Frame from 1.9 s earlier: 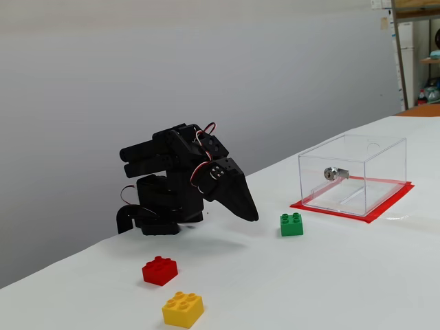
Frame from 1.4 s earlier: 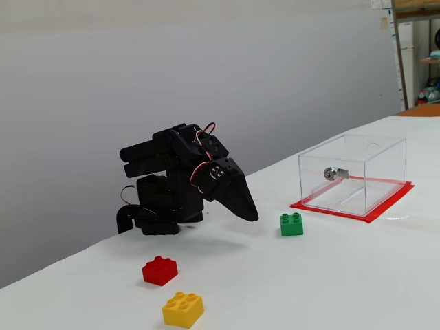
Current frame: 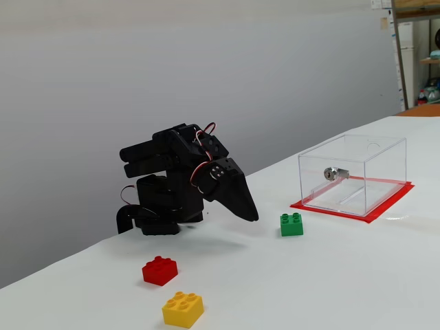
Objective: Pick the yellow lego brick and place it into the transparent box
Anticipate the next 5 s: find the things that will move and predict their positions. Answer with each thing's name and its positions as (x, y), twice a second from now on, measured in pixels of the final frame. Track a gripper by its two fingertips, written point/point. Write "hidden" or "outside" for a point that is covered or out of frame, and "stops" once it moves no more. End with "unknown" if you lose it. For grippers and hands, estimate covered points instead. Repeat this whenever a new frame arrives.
gripper: (251, 230)/(251, 230) (254, 209)/(254, 209) (248, 163)/(248, 163) (216, 148)/(216, 148) (189, 180)/(188, 181) (181, 216)/(180, 216) (177, 228)/(176, 228) (176, 256)/(152, 257) (179, 284)/(153, 284) (186, 306)/(159, 305) (190, 313)/(164, 312)

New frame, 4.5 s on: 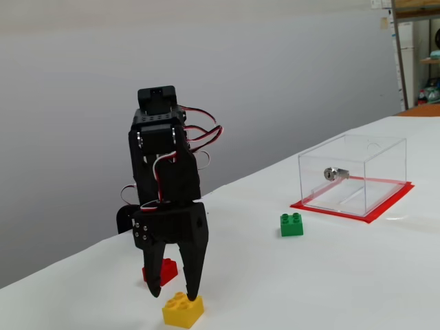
yellow lego brick: (183, 309) (184, 310) (185, 310) (186, 310) (197, 243) (208, 176) (234, 110) (278, 55) (305, 56) (328, 75) (346, 101)
gripper: (186, 306)/(159, 305) (190, 313)/(164, 312) (195, 319)/(169, 317) (194, 319)/(177, 318) (193, 313)/(176, 311) (219, 210)/(200, 215) (249, 104)/(232, 112) (288, 50)/(279, 57) (306, 51)/(306, 55) (327, 73)/(330, 77) (342, 102)/(346, 107)

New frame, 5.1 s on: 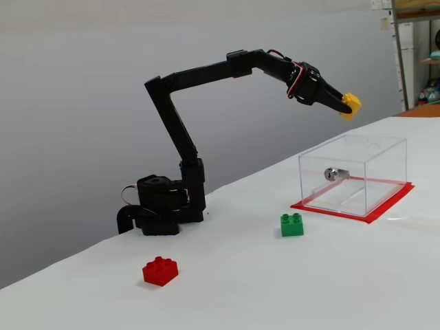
yellow lego brick: (349, 106) (351, 132) (354, 167) (359, 183) stops
gripper: (345, 104)/(349, 108) (346, 106)/(350, 110) (344, 113)/(350, 121) (344, 114)/(350, 122) (344, 114)/(350, 122) (348, 106)/(349, 108) (341, 93)/(341, 93) (306, 99)/(306, 99) (267, 143)/(267, 143) (256, 187)/(256, 187) (247, 215)/(247, 215)

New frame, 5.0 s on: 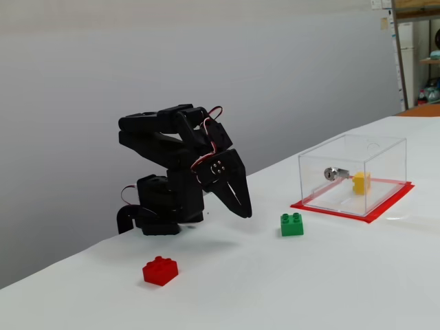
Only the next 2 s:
gripper: (247, 215)/(247, 215) (248, 221)/(248, 221) (247, 228)/(247, 228) stops

